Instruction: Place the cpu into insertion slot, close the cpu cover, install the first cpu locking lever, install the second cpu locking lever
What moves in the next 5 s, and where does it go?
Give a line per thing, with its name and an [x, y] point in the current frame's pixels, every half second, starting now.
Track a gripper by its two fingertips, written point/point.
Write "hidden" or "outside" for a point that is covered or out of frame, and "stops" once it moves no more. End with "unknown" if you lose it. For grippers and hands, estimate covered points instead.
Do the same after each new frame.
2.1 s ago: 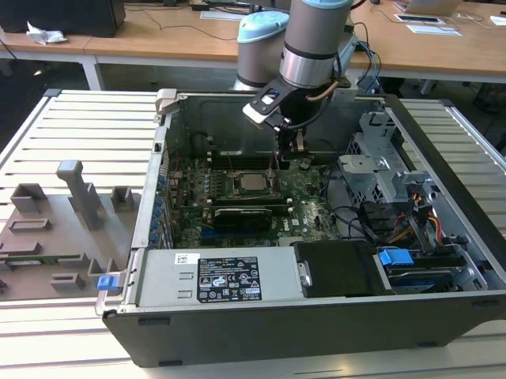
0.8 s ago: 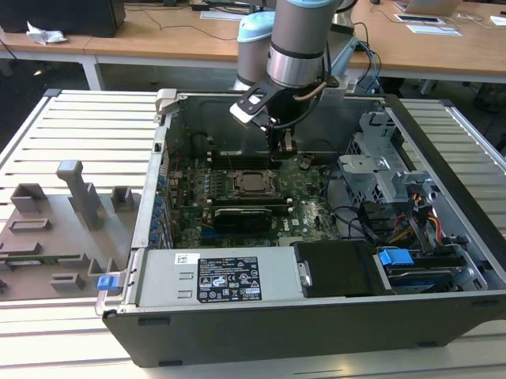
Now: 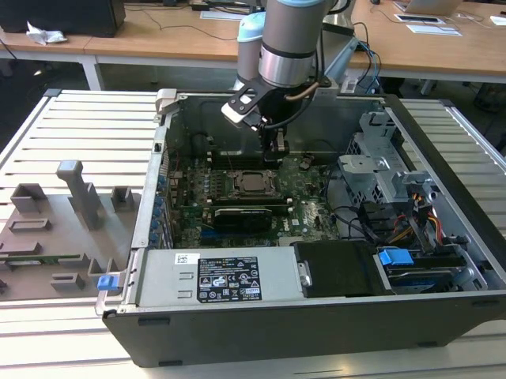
gripper: [267, 169]/[267, 169] [263, 169]/[263, 169] [261, 169]/[261, 169] [259, 169]/[259, 169] [255, 169]/[255, 169] [254, 170]/[254, 170] [253, 171]/[253, 171] [253, 172]/[253, 171] [252, 173]/[252, 173] [250, 176]/[250, 175] [245, 179]/[245, 179]

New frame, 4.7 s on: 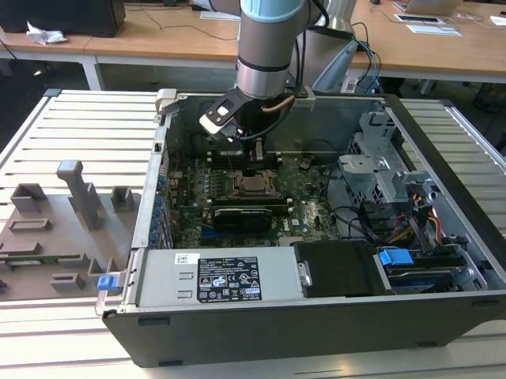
gripper: [249, 176]/[249, 176] [243, 180]/[243, 180] [239, 182]/[239, 181] [237, 183]/[237, 183] [244, 184]/[244, 183] [250, 183]/[250, 183] [257, 181]/[257, 181] [258, 176]/[258, 176] [258, 173]/[258, 173] [258, 172]/[258, 172] [259, 168]/[259, 168]

